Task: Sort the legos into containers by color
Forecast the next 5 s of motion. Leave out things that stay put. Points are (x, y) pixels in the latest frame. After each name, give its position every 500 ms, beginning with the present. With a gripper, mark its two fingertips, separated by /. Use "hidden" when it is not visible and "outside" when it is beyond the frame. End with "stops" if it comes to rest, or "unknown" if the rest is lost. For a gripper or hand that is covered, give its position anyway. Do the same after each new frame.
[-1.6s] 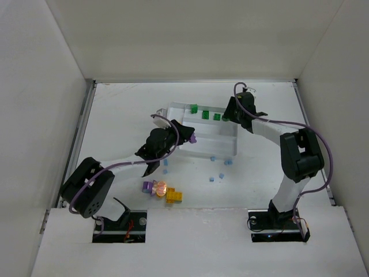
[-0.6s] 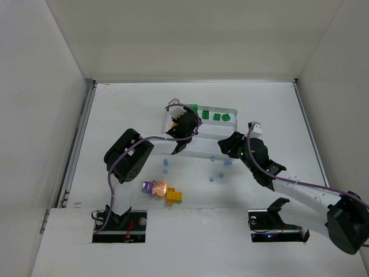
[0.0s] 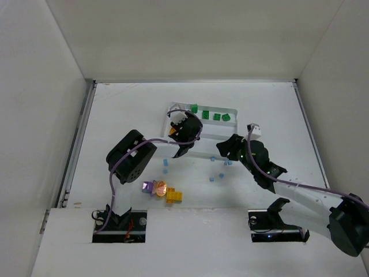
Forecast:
long yellow lego brick: (171, 195) (171, 195) (171, 195) (171, 194) (178, 181) (196, 151) (197, 146) (198, 142) stops
square yellow lego brick: (178, 197) (178, 197) (178, 197) hidden hidden (200, 156) (201, 150) (201, 147) stops
flat green lego plate: (175, 198) hidden hidden hidden hidden hidden (197, 151) hidden hidden hidden hidden
robot's left gripper: (187, 124)/(196, 118) (181, 123)/(188, 120) (165, 131)/(171, 129) (160, 137)/(167, 134) (163, 138)/(169, 135) (178, 139)/(188, 137) (184, 141)/(193, 139) (189, 144)/(197, 142) (192, 144)/(198, 143) (195, 144)/(199, 143) (194, 140)/(198, 140)
robot's right gripper: (217, 144)/(225, 145) (192, 171)/(200, 168) (179, 203)/(187, 189) (176, 201)/(182, 190) (183, 187)/(187, 181) (196, 159)/(201, 157) (197, 154)/(201, 153) (196, 151)/(202, 151) stops

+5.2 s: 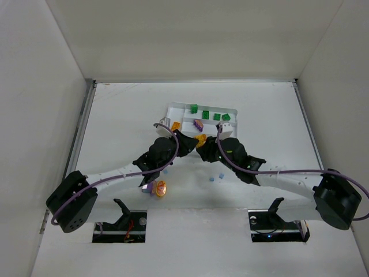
long yellow lego brick: (199, 138) (197, 128) (186, 119) (178, 112) hidden (175, 117) (175, 117) (175, 117) hidden hidden hidden
square yellow lego brick: (201, 144) (200, 149) (200, 150) (200, 150) (200, 151) (202, 151) (204, 152) (206, 150) (212, 147) (218, 144) (220, 143)
flat green lego plate: hidden (199, 145) (199, 146) (199, 146) (199, 147) (201, 148) (202, 149) (199, 150) (199, 136) (199, 117) (198, 113)
robot's left gripper: (195, 140)/(198, 139) (196, 133)/(198, 132) (173, 122)/(175, 120) (173, 114)/(177, 111) (189, 122)/(195, 120) (194, 136)/(201, 135) (196, 141)/(202, 141) (200, 143)/(203, 143) (187, 132)/(190, 131) (193, 108)/(195, 106) (191, 103)/(195, 100)
robot's right gripper: (197, 149)/(203, 148) (198, 152)/(204, 151) (198, 152)/(204, 150) (198, 154)/(204, 152) (199, 154)/(205, 152) (199, 154)/(205, 153) (201, 155)/(207, 153) (202, 154)/(207, 153) (207, 149)/(213, 148) (214, 145)/(220, 145) (215, 144)/(221, 145)

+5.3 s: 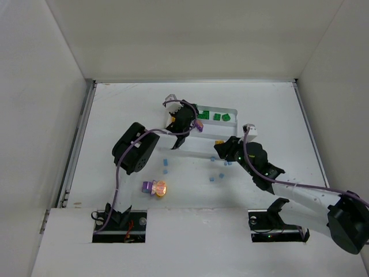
square yellow lego brick: (220, 144) (197, 138) (175, 133) (171, 138) stops
rounded purple lego: (148, 187) (148, 187) (148, 187) (148, 187) (148, 187) (148, 187) (148, 187) (158, 174) (170, 163) (176, 158) hidden
flat purple lego plate: (154, 188) (154, 188) (154, 188) (154, 188) (154, 188) (154, 188) (154, 187) (165, 175) (176, 164) (181, 160) (182, 160)
rounded orange lego: (161, 189) (161, 189) (161, 189) (161, 189) (161, 189) (161, 188) (160, 188) (172, 176) (182, 165) (188, 161) (189, 160)
robot's left gripper: (188, 109)/(194, 105) (165, 122)/(172, 119) (143, 131)/(151, 127) (140, 133)/(147, 129) (141, 134)/(148, 130) (140, 134)/(147, 130) (138, 137)/(144, 132) (142, 145)/(151, 138) (160, 148)/(173, 143) (170, 153)/(183, 150) (171, 157)/(183, 154)
robot's right gripper: (215, 145)/(220, 145) (195, 145)/(201, 145) (172, 134)/(178, 133) (171, 135)/(181, 134) (161, 191)/(170, 177) (161, 205)/(169, 188) (157, 195)/(164, 183) (168, 186)/(175, 175) (181, 169)/(190, 161) (184, 167)/(193, 160) (184, 166)/(194, 159)

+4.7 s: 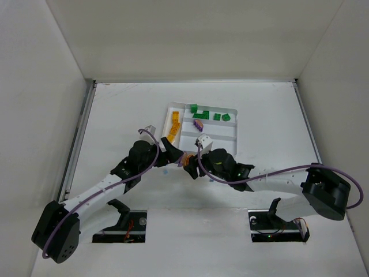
rounded purple lego: (177, 158) hidden hidden (171, 155) hidden hidden (223, 128) stops
flat purple lego plate: (182, 159) (182, 160) (183, 158) (186, 156) (211, 141) (226, 134) (228, 136) (223, 140) (219, 143) (220, 139) (215, 134)
rounded orange lego: (189, 160) (189, 160) (189, 159) (192, 157) (215, 144) (230, 138) (232, 139) (227, 143) (222, 145) stops
robot's left gripper: (169, 155)/(182, 152) (174, 157)/(183, 155) (172, 155)/(181, 152) (166, 152)/(175, 149) (184, 132)/(193, 130) (203, 121)/(212, 120) (206, 121)/(219, 120) (204, 131)/(216, 128) (209, 138)/(219, 136) (214, 141)/(221, 140) (213, 139)/(218, 138)
robot's right gripper: (184, 167)/(193, 159) (184, 167)/(194, 159) (184, 165)/(194, 158) (185, 164)/(195, 157) (212, 141)/(224, 140) (225, 140)/(236, 142) (227, 140)/(238, 142) (219, 148)/(231, 149) (216, 148)/(227, 149) stops

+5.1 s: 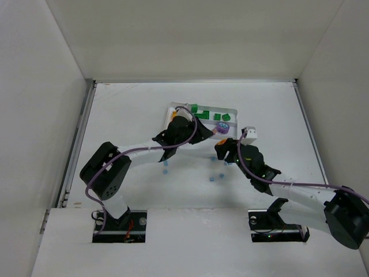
flat purple lego plate: (213, 132) (196, 125) (191, 125) (190, 125) hidden (190, 125) stops
rounded orange lego: (223, 144) (223, 144) (220, 147) hidden (171, 135) (170, 135) hidden hidden hidden hidden (170, 134)
robot's left gripper: (206, 134)/(212, 132) (188, 127)/(193, 124) (186, 125)/(196, 122) (168, 125)/(176, 123) (152, 134)/(160, 130) (151, 131)/(157, 128) (172, 131)/(175, 130) (168, 132)/(172, 131) (165, 139)/(175, 139) (158, 158)/(171, 157) (157, 168)/(170, 168)
robot's right gripper: (216, 146)/(226, 146) (216, 145)/(226, 146) (215, 147)/(226, 147) (192, 143)/(203, 141) (168, 130)/(179, 129) (169, 131)/(182, 129) (208, 146)/(211, 146) (210, 160)/(219, 160) (212, 158)/(216, 158) (211, 158)/(214, 158) (212, 144)/(221, 145)

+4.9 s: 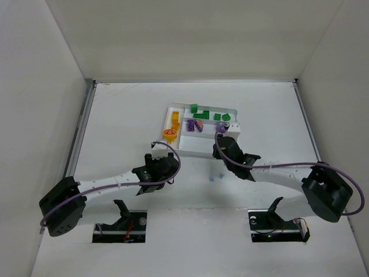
robot's left gripper: (156, 166)/(169, 165) (159, 170)/(170, 170) (162, 170)/(169, 170) (165, 168)/(169, 168) (171, 157)/(175, 157) (187, 139)/(191, 139) (189, 137)/(193, 137) (183, 136)/(192, 136) (163, 152)/(172, 151) (161, 161)/(169, 160) (163, 160)/(168, 160)
robot's right gripper: (214, 146)/(218, 146) (218, 149)/(225, 149) (230, 158)/(238, 160) (226, 160)/(235, 162) (223, 159)/(229, 161) (222, 161)/(225, 162) (221, 163)/(224, 164) (217, 155)/(220, 156) (205, 140)/(212, 141) (220, 159)/(227, 160) (221, 163)/(228, 165)

